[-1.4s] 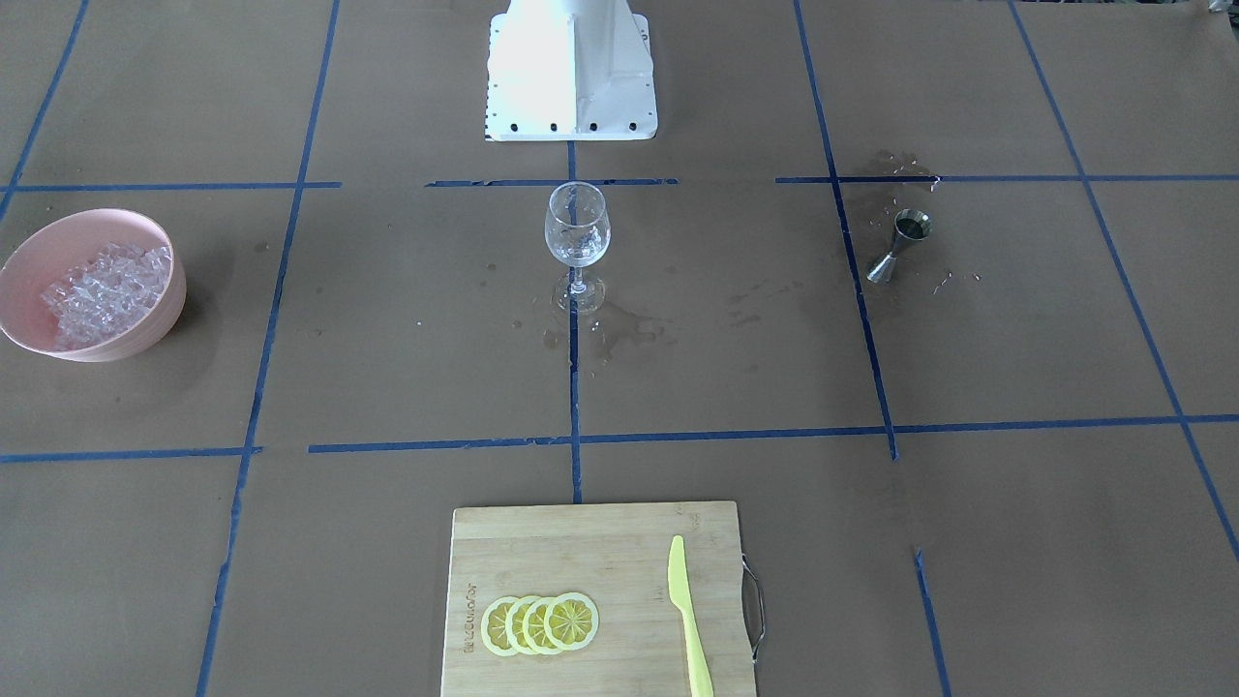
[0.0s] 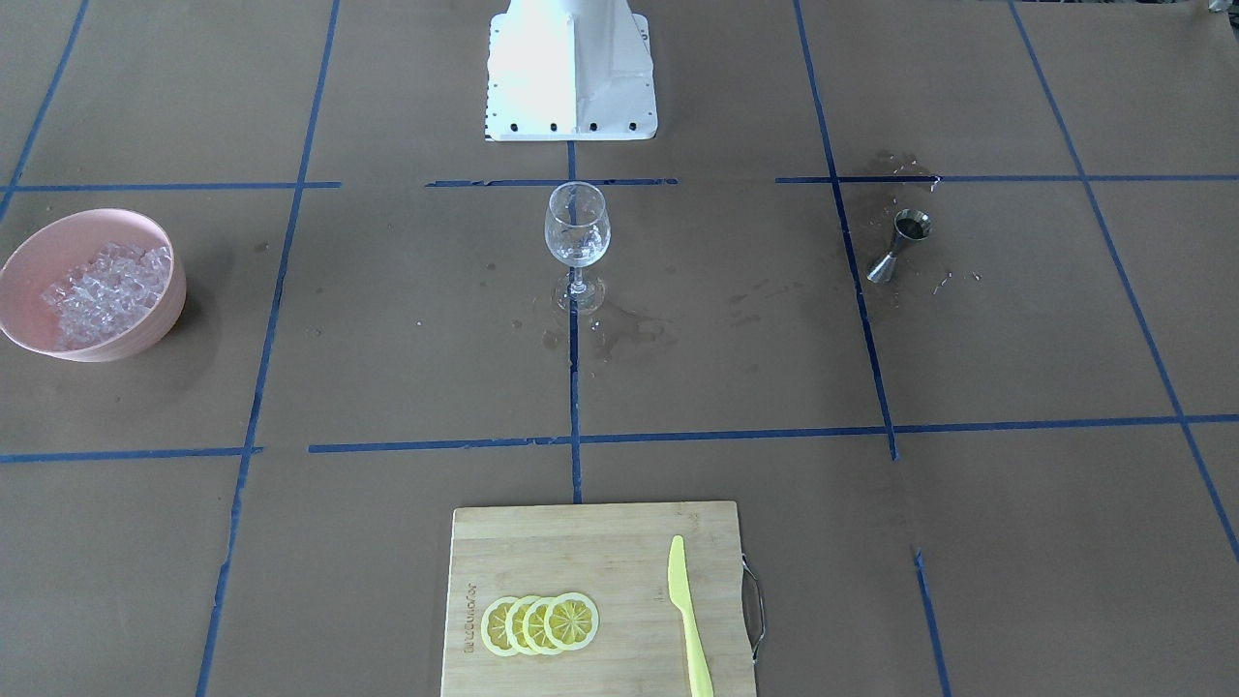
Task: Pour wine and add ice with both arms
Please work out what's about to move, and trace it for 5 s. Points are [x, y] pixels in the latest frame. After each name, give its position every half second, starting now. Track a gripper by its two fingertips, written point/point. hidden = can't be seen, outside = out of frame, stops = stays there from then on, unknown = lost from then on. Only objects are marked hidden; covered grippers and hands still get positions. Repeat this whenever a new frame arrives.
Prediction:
robot's left gripper: outside [1228, 316]/[1152, 285] [1100, 289]/[1037, 252] [1074, 250]/[1012, 217] [1049, 235]/[989, 207] [1000, 232]/[944, 209] [981, 224]/[925, 205] [963, 217]/[907, 198] [939, 224]/[880, 209] [933, 229]/[873, 216] [934, 242]/[875, 233]

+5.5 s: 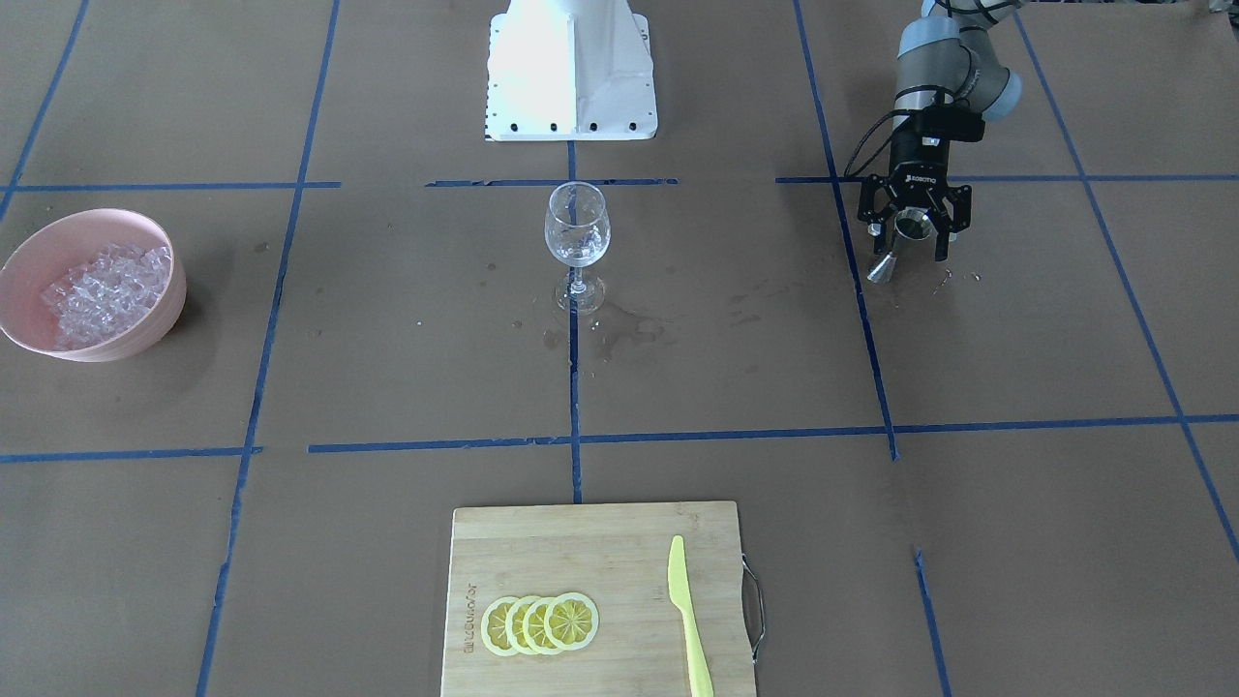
steel jigger: [898, 246] [899, 244] [900, 242] [900, 240] [835, 227] [769, 213] [711, 203] [675, 203] [640, 203] stops
robot's left gripper: [939, 261]/[880, 254] [932, 267]/[885, 262] [908, 269]/[892, 267] [900, 262]/[885, 259] [837, 243]/[821, 239] [760, 233]/[743, 228] [706, 229]/[688, 227] [667, 227]/[651, 227] [644, 229]/[629, 228] stops

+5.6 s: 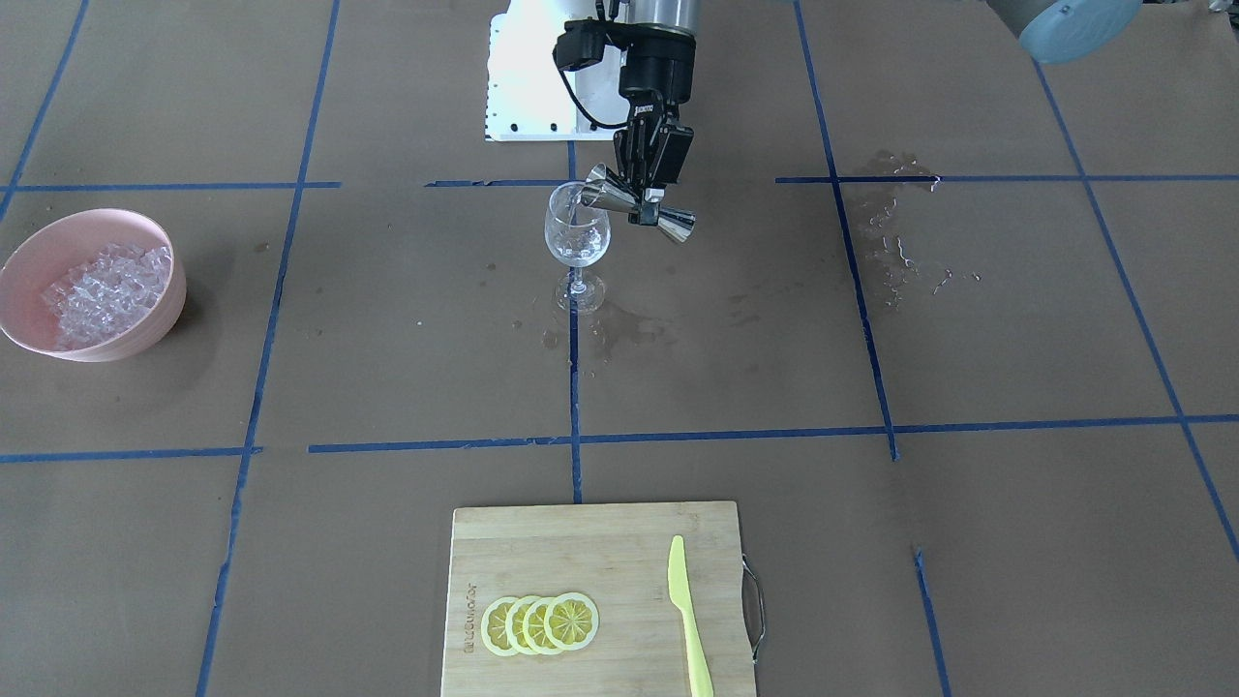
steel jigger: [637, 203] [637, 205] [637, 203] [637, 201] [655, 203] [672, 204] [698, 208] [748, 219] [798, 231] [850, 244] [902, 257]
robot's left gripper: [650, 229]/[643, 228] [646, 228]/[643, 227] [645, 226]/[646, 225] [645, 223]/[647, 222] [652, 215]/[649, 214] [682, 228]/[669, 227] [708, 234]/[692, 232] [742, 246]/[725, 244] [812, 272]/[796, 269] [902, 285]/[887, 283] [923, 284]/[908, 283]

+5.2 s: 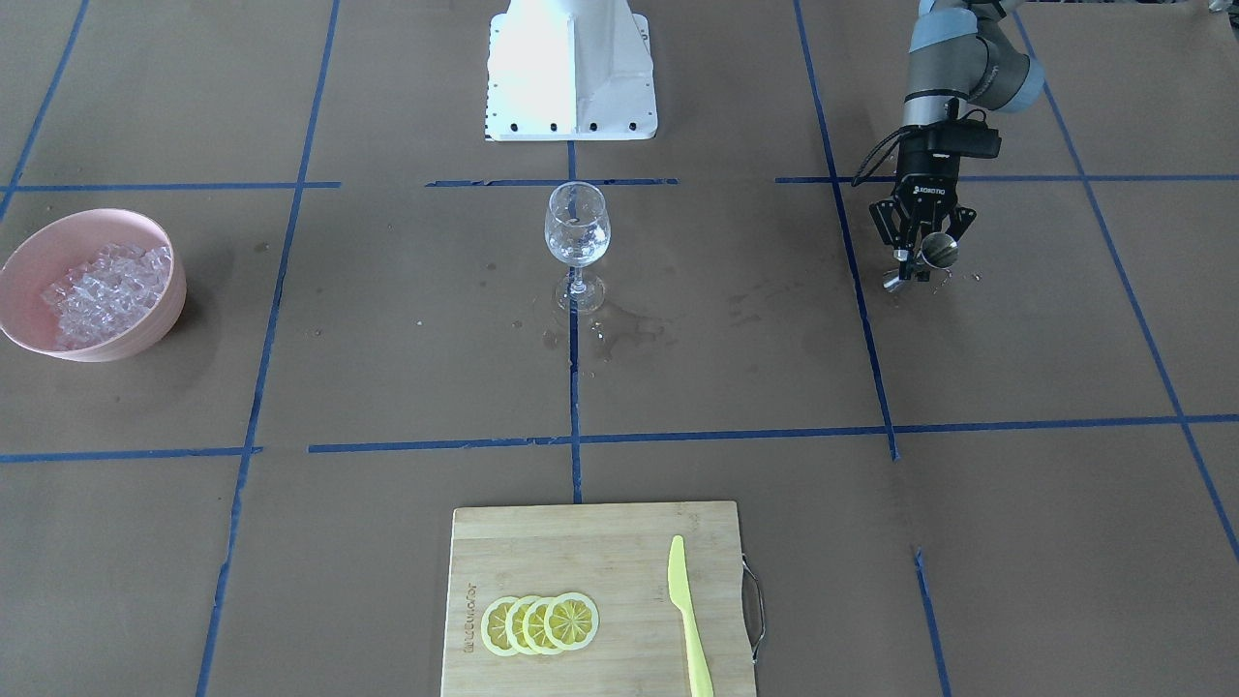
robot's left gripper: [921, 283]/[906, 282] [920, 284]/[906, 283] [925, 282]/[896, 280] [937, 273]/[875, 266] [939, 245]/[877, 231] [1001, 232]/[939, 211] [1055, 230]/[994, 205] [1090, 247]/[1026, 224] [1095, 252]/[1031, 230] [1090, 240]/[1031, 215] [1109, 239]/[1052, 214]
robot's right gripper: outside outside outside outside outside outside [21, 303]/outside [88, 289]/[24, 284] [122, 291]/[61, 277] [120, 295]/[65, 280] [119, 298]/[78, 285]

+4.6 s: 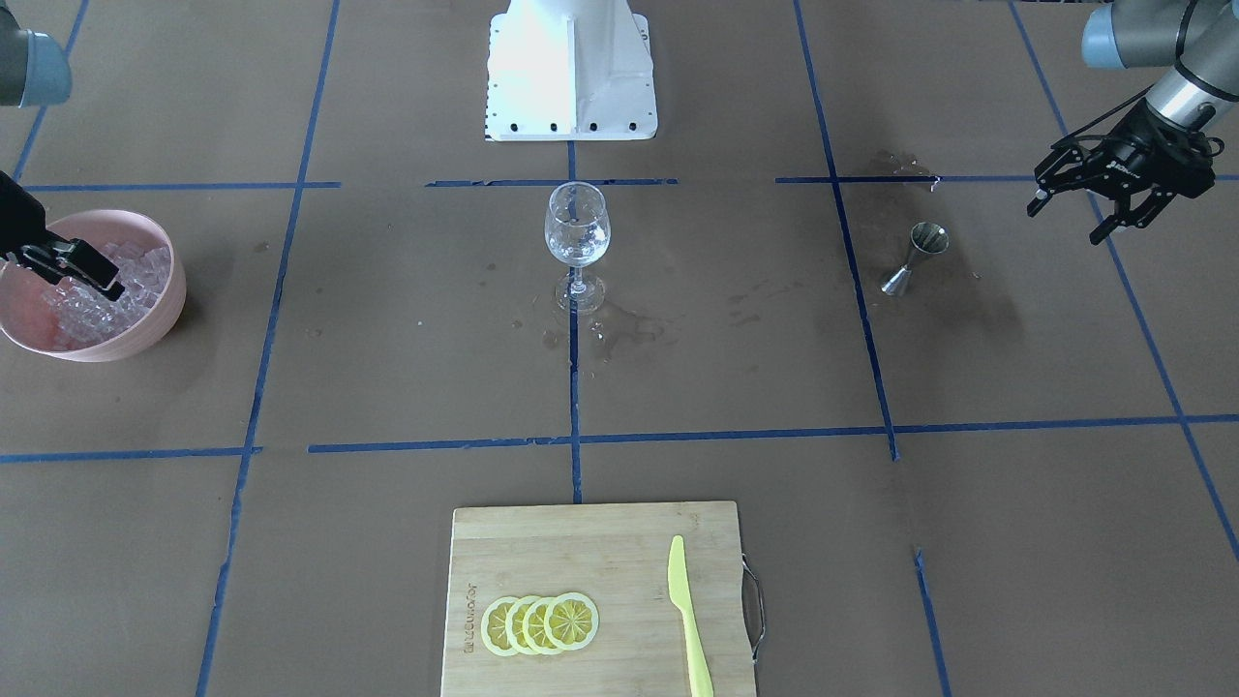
clear ice cube: [110, 290] [110, 290] [116, 290] [175, 285] [235, 280] [320, 260] [450, 212] [534, 187] [559, 189] [572, 202] [575, 225]
robot's left gripper: [1094, 241]/[1035, 215] [1113, 239]/[1056, 214] [1127, 232]/[1072, 207] [1157, 256]/[1096, 232] outside/[1224, 291] outside outside outside stops
robot's right gripper: [121, 296]/[67, 281] [113, 297]/[91, 290] [115, 291]/[98, 286] [129, 305]/[111, 302] [191, 301]/[172, 298] [353, 263]/[334, 259] [500, 211]/[481, 207] [560, 190]/[540, 188] [582, 193]/[562, 190] [593, 198]/[571, 195] [588, 199]/[527, 190]

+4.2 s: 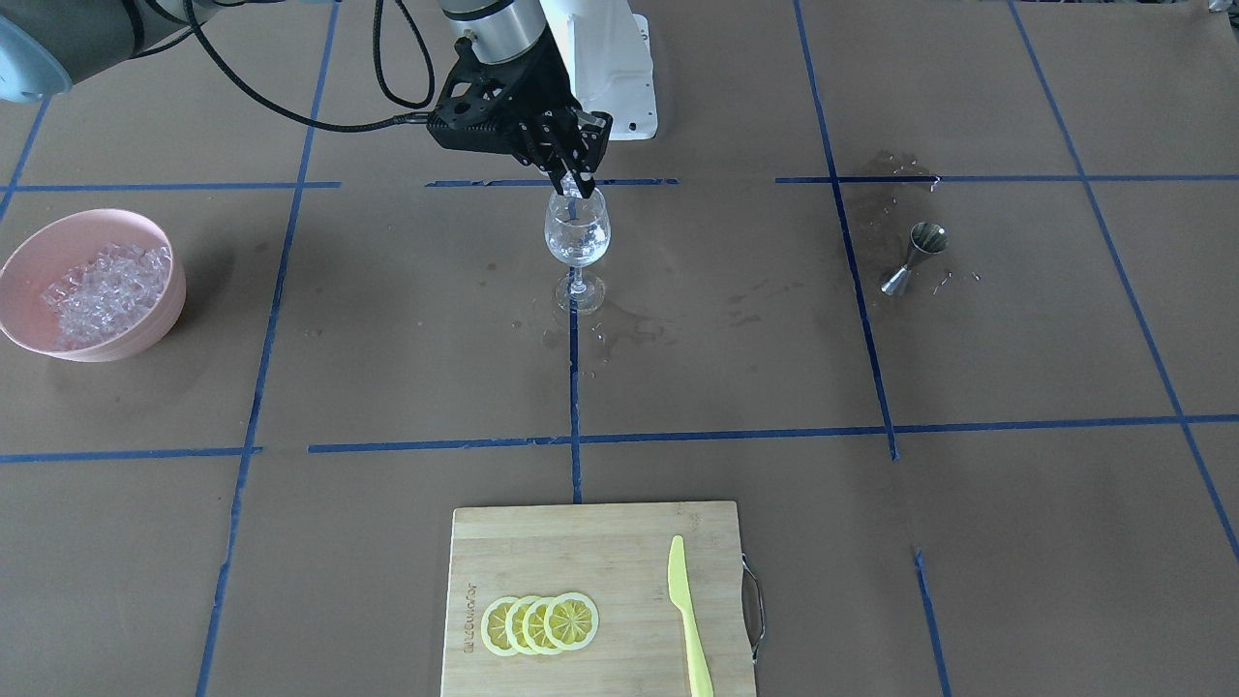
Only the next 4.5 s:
clear ice cube: [571, 190] [574, 213] [576, 236] stops
robot's left gripper: outside outside outside outside outside outside outside outside outside outside/[1231, 274]
robot's right gripper: [590, 195]/[570, 193] [599, 199]/[562, 194] [524, 214]/[456, 200] [335, 261]/[260, 247] [134, 308]/[42, 303] outside outside outside stops

